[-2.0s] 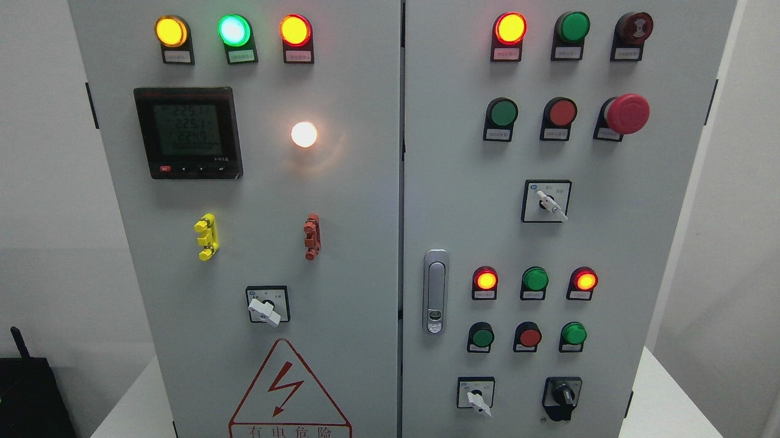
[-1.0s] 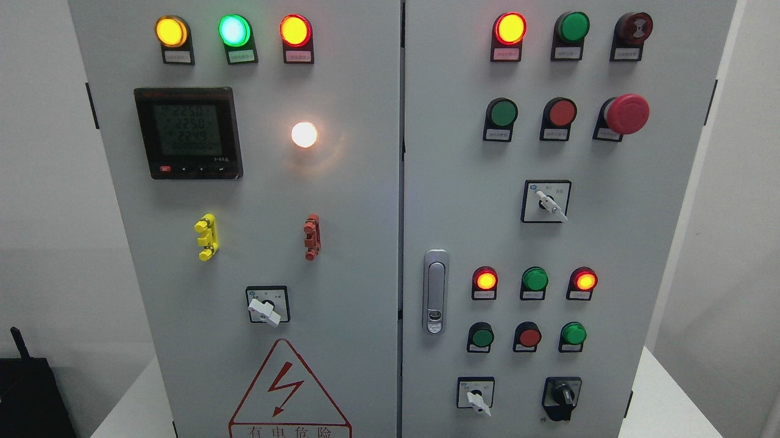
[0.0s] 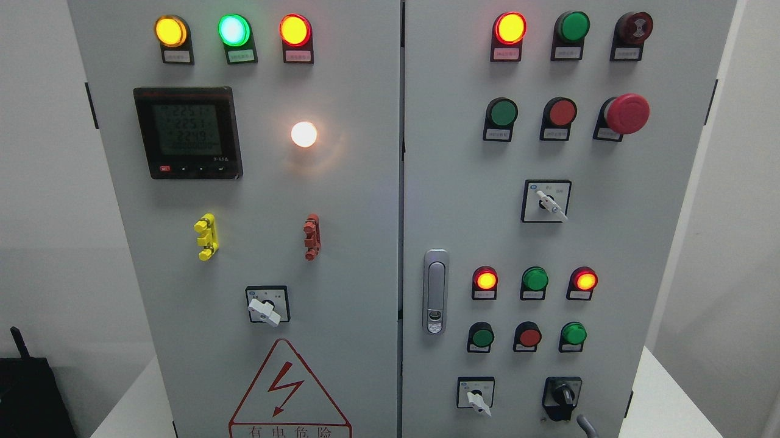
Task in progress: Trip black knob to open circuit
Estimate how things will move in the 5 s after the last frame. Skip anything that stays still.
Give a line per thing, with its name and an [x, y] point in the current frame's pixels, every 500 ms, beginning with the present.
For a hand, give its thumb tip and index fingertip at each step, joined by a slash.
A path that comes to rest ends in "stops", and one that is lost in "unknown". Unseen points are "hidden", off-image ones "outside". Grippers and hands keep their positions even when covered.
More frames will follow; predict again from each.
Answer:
robot hand: [569, 437]/[580, 419] [567, 437]/[577, 414] [565, 437]/[574, 411] [563, 437]/[572, 410] [561, 437]/[570, 411] [556, 437]/[567, 413] [554, 437]/[565, 414] [551, 437]/[564, 414] stops

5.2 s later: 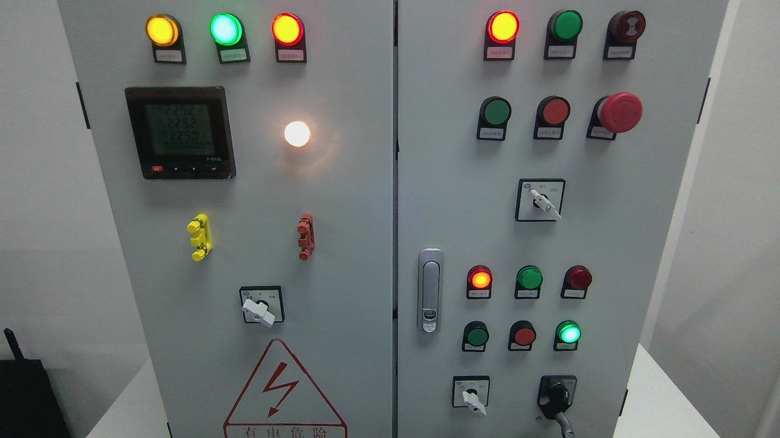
robot hand: [546, 437]/[559, 415] [546, 437]/[559, 415] [549, 437]/[561, 415] [558, 437]/[567, 411] [565, 437]/[572, 407] [566, 437]/[572, 407] [567, 437]/[575, 412] [570, 437]/[581, 420] [575, 437]/[587, 429] [579, 437]/[591, 437] outside

